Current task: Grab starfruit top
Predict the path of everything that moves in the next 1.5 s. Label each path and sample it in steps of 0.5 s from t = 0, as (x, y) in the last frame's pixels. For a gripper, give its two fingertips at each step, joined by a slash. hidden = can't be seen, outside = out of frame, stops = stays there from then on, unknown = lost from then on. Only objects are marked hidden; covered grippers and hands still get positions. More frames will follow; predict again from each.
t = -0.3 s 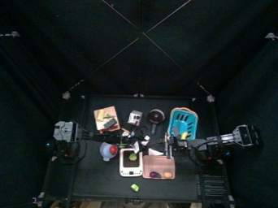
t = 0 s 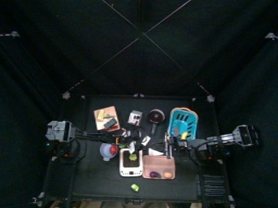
left gripper: (145, 147)/(144, 149) (135, 151)/(132, 163) (137, 151)/(134, 164) (139, 151)/(136, 165)

